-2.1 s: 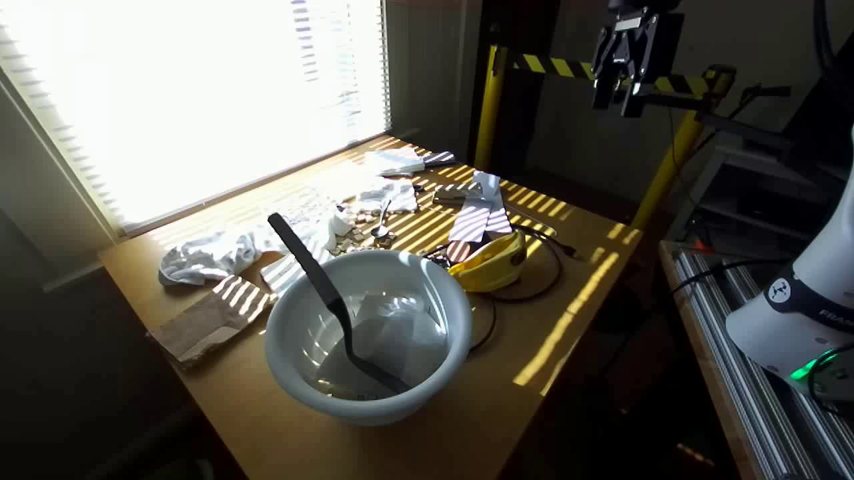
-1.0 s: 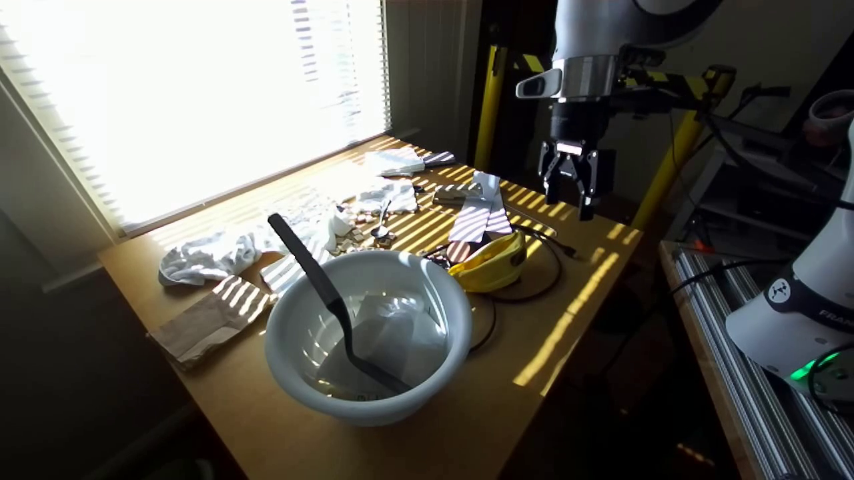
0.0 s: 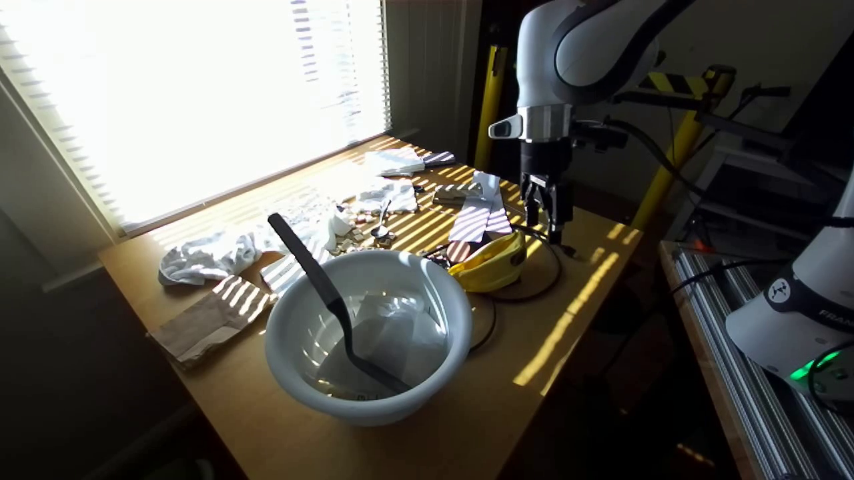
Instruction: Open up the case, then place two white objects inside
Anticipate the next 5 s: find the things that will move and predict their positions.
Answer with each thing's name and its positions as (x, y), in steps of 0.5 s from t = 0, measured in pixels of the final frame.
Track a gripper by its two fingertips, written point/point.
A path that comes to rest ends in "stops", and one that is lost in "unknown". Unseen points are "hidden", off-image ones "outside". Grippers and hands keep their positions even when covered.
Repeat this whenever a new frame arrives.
gripper: (533, 224)/(553, 241) (500, 235)/(512, 253) (479, 255)/(484, 261) (478, 256)/(480, 257) (480, 258)/(481, 258) (482, 260)/(482, 260) (479, 259)/(480, 259) (484, 266)/(484, 266) (470, 255)/(470, 255) (480, 268)/(480, 268) (487, 270)/(488, 271)

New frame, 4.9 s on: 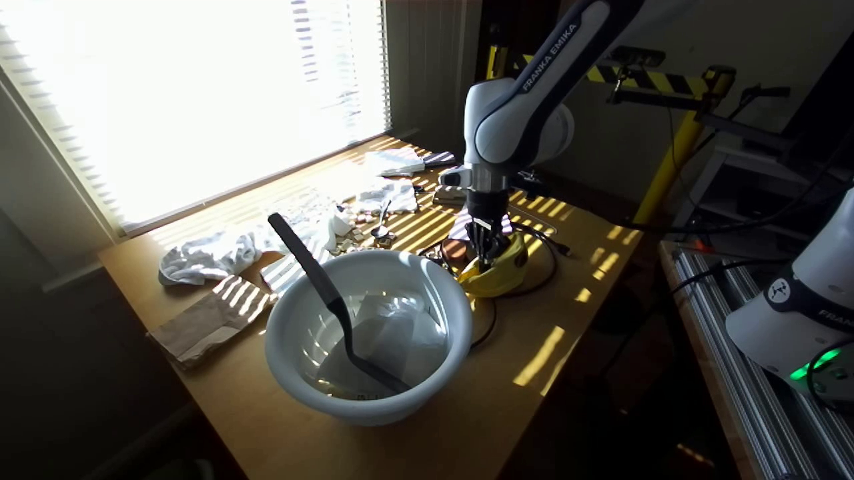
gripper: (485, 270)/(486, 270) (487, 268)/(494, 274) (475, 255)/(493, 269) (470, 247)/(490, 263) (435, 213)/(440, 232) (407, 213)/(400, 236) (405, 216)/(399, 239) (398, 235)/(393, 259) (388, 248)/(383, 268) (379, 251)/(372, 270) (382, 252)/(376, 270)

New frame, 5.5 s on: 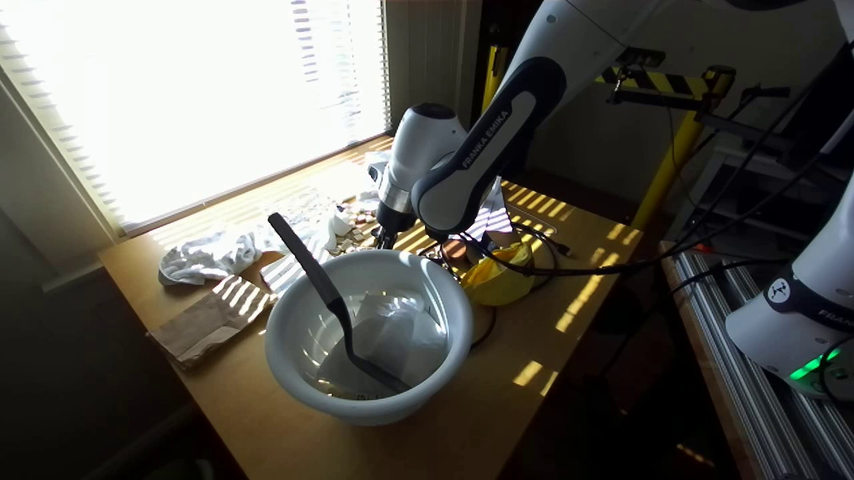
small white piece: hidden hidden (391, 240) (449, 219) (477, 237) (505, 256) (496, 262) (488, 267) stops
gripper: (381, 257)/(377, 267) (381, 257)/(379, 263) (388, 239)/(387, 243) (452, 215)/(454, 217) (503, 224)/(506, 225) (507, 253)/(511, 256) (496, 261)/(500, 265) (486, 261)/(489, 268) (482, 251)/(490, 266) (450, 222)/(452, 237) (407, 233)/(404, 253)

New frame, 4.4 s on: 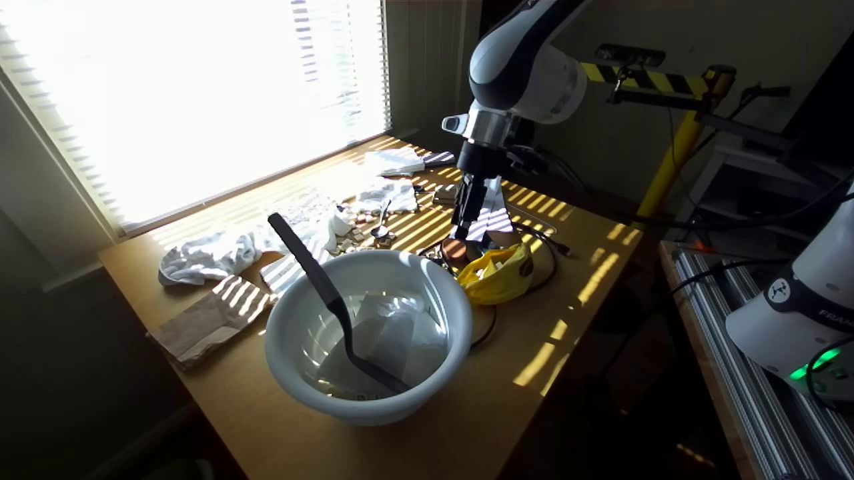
small white piece: (336, 252) (336, 252) (336, 252) (336, 252) (336, 252) (336, 252) (336, 252) (336, 252) (339, 246) (343, 231) (378, 223)
gripper: (457, 224)/(460, 238) (416, 231)/(414, 251) (384, 234)/(384, 254) (381, 229)/(379, 250) (381, 223)/(375, 246) (364, 223)/(354, 246) (357, 228)/(344, 252) (352, 238)/(344, 255) (350, 244)/(347, 250) (346, 225)/(344, 231) (380, 220)/(379, 225)

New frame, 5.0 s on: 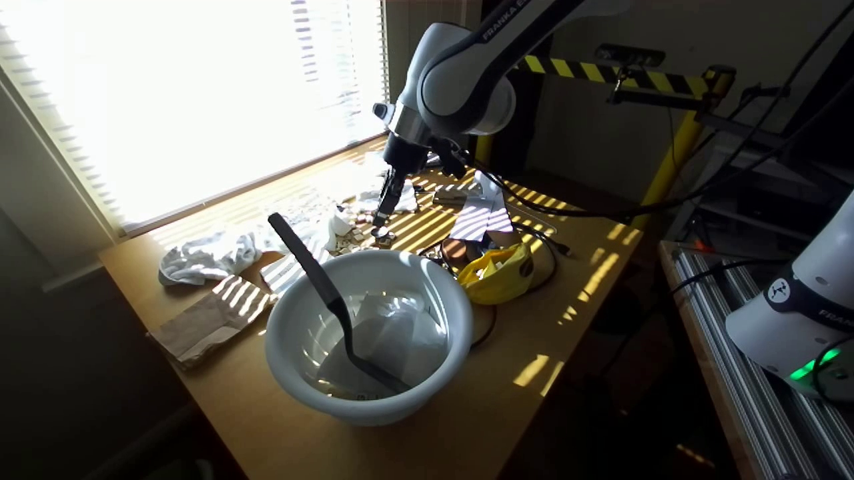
yellow zip case: (496, 273) (496, 273) (496, 273) (496, 273) (496, 273) (496, 274) (499, 277) (508, 282) (514, 285) stops
small white piece: (378, 223) (455, 223) (488, 233) (506, 244) (501, 255) (494, 265) hidden hidden hidden hidden hidden
gripper: (380, 220)/(379, 225) (455, 220)/(457, 224) (506, 236)/(510, 239) (507, 243)/(513, 246) (497, 250)/(505, 254) (491, 262)/(499, 265) (493, 268)/(502, 271) (501, 270)/(530, 273) (497, 263)/(537, 264) (488, 252)/(523, 258) (499, 264)/(514, 268)

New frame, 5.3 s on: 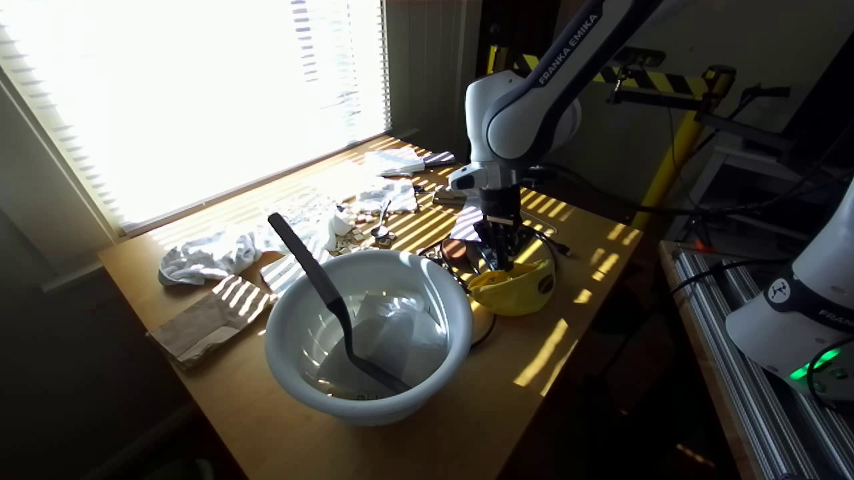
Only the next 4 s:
yellow zip case: (515, 281) (515, 281) (504, 271) (491, 261) (491, 258) (502, 262) (504, 264) (499, 263) (493, 263)
gripper: (504, 266)/(510, 268) (496, 261)/(507, 266) (500, 265)/(501, 265) (489, 226)/(490, 226) (527, 245)/(528, 245) (529, 234)/(530, 234) (502, 245)/(503, 246) (490, 241)/(492, 242) (478, 223)/(494, 235)

